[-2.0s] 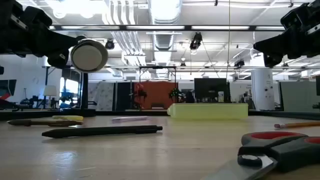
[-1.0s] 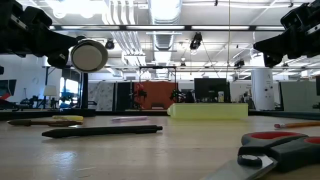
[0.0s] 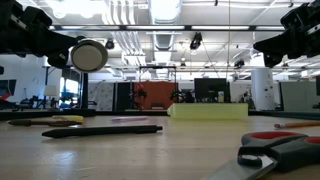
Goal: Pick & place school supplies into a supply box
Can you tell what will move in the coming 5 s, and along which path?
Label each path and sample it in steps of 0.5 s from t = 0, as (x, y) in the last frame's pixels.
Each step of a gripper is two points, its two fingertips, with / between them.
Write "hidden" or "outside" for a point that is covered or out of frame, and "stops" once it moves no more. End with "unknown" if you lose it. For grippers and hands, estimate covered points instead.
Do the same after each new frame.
robot's left gripper: (78, 48)/(78, 48) (78, 48)/(78, 48) (78, 49)/(78, 49) outside outside outside outside outside outside outside outside
robot's right gripper: (255, 46)/(254, 47) (254, 38)/(253, 38) (248, 25)/(248, 26) (258, 5)/(258, 6) outside outside outside outside outside outside outside

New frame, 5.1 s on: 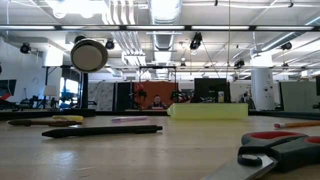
yellow utility knife: (68, 118) (68, 118) (68, 118) (68, 118) (68, 118) (68, 118) (68, 118) (68, 118) (68, 118) (68, 118) (75, 118)
robot's left gripper: outside (97, 4)/(97, 1) (105, 23)/(105, 21) (102, 24)/(105, 20) (88, 31)/(95, 24) (73, 32)/(62, 20) (63, 54)/(44, 48) (58, 80)/(41, 81) (70, 94)/(58, 95) (72, 105)/(67, 105) (75, 112)/(70, 113)

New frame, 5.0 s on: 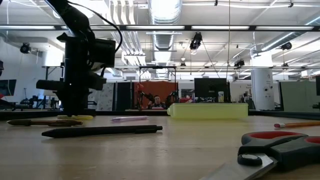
yellow utility knife: (75, 118) (75, 118) (71, 118) (73, 114) (89, 94) (111, 75) (141, 84) (159, 115) (155, 116) stops
robot's left gripper: (75, 112)/(70, 113) (83, 110)/(79, 111) (80, 116)/(76, 117) (78, 115)/(77, 115) (98, 90)/(98, 90) (116, 68)/(116, 68) (145, 48)/(145, 48) (153, 40)/(153, 40) (144, 48)/(144, 48) (133, 50)/(133, 50) (148, 66)/(147, 68)
robot's right gripper: outside outside outside outside outside outside/(192, 8) (169, 0)/(172, 13) (174, 14)/(180, 24) (176, 22)/(183, 31) (177, 21)/(183, 31) (206, 6)/(210, 14)

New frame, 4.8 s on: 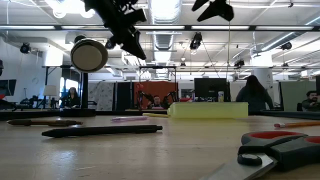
yellow utility knife: (155, 116) (155, 116) (155, 116) (155, 116) (155, 116) (155, 116) (149, 115) (147, 115) (147, 116) (147, 116) (145, 116)
robot's left gripper: (143, 57)/(143, 57) (157, 71)/(156, 76) (164, 82)/(162, 87) (162, 93)/(161, 95) (163, 104)/(163, 104) (157, 110)/(157, 110) (147, 110)/(147, 110) (150, 101)/(150, 101) (151, 102)/(149, 103) (144, 112)/(141, 113) (145, 113)/(143, 114)
robot's right gripper: (193, 12)/(198, 21) (218, 0)/(222, 8) (224, 2)/(228, 9) (224, 1)/(228, 8) outside/(230, 4) outside/(232, 1) outside outside outside stops

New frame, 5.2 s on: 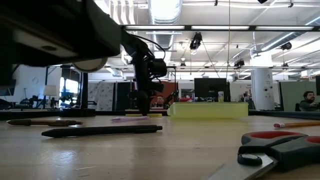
yellow utility knife: (144, 116) (142, 116) (141, 116) (142, 116) (142, 116) (142, 116) (142, 116) (144, 115) (143, 111) (145, 94) (157, 54)
robot's left gripper: (144, 115)/(142, 116) (141, 116)/(140, 116) (140, 116)/(139, 115) (142, 104)/(142, 104) (140, 103)/(140, 103) (135, 112)/(134, 112) (130, 121)/(129, 121) (132, 115)/(132, 115) (131, 111)/(131, 111) (133, 96)/(133, 96) (148, 56)/(148, 55)

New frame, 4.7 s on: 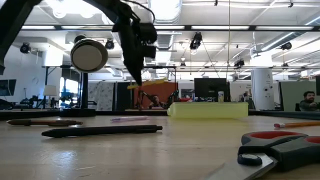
yellow utility knife: (147, 83) (163, 34) (177, 2) hidden hidden hidden hidden hidden hidden (200, 12) (198, 65)
robot's left gripper: (138, 83)/(138, 83) (154, 36)/(154, 36) outside outside outside outside outside outside outside outside outside
robot's right gripper: outside outside outside outside outside outside outside outside outside (193, 18)/(193, 19) (192, 72)/(192, 73)

